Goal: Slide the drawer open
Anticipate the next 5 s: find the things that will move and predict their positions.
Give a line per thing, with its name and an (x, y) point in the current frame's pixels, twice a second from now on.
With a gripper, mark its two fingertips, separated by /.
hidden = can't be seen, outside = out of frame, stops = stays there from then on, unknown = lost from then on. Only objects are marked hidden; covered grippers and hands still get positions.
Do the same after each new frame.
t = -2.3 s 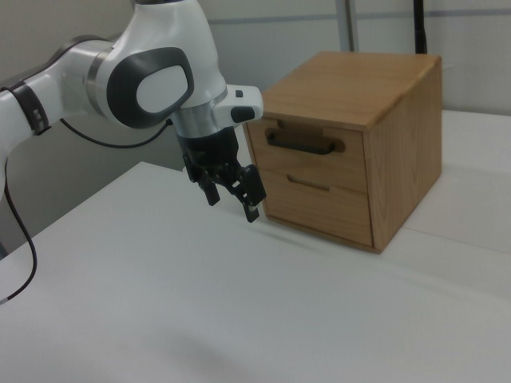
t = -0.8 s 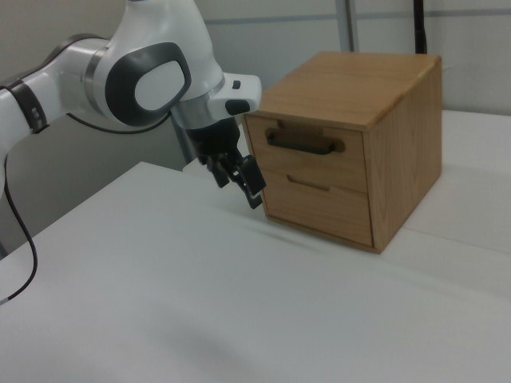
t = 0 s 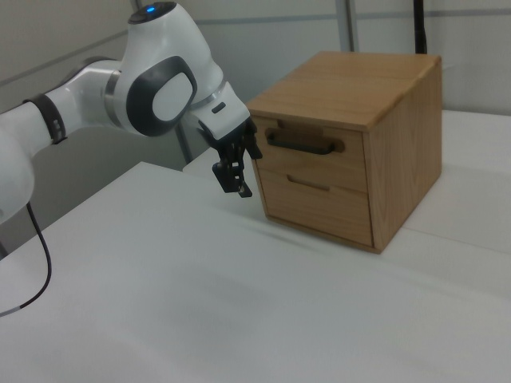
wooden drawer with black handle: (323, 140) (323, 140) (323, 140) (323, 140) (323, 140) (312, 150) (301, 160) (291, 170) (280, 179) (271, 186) (266, 191)
gripper: (249, 196)/(258, 160) (270, 175)/(280, 139) (288, 171)/(294, 140) (299, 168)/(303, 142) (307, 166)/(309, 151) (304, 165)/(305, 160) (287, 178)/(288, 173) (267, 193)/(268, 188) (250, 207)/(252, 202) (234, 220)/(236, 215) (215, 228)/(218, 213)

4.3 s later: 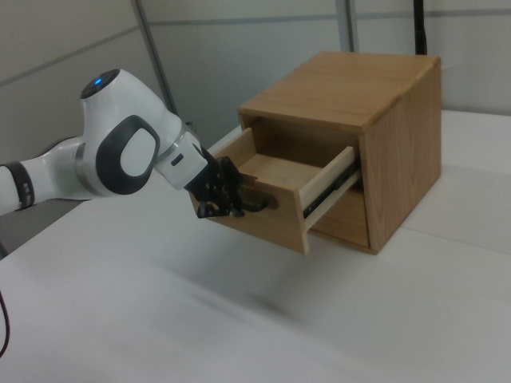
wooden drawer with black handle: (274, 184) (268, 188) (264, 192) stops
gripper: (242, 215)/(244, 210) (225, 226)/(226, 220) (209, 238)/(213, 211) (202, 236)/(196, 205) (193, 238)/(163, 227) (198, 235)/(161, 231) (191, 235)/(155, 231) (194, 236)/(157, 232) (198, 234)/(161, 229) (198, 234)/(162, 230) (201, 237)/(164, 232)

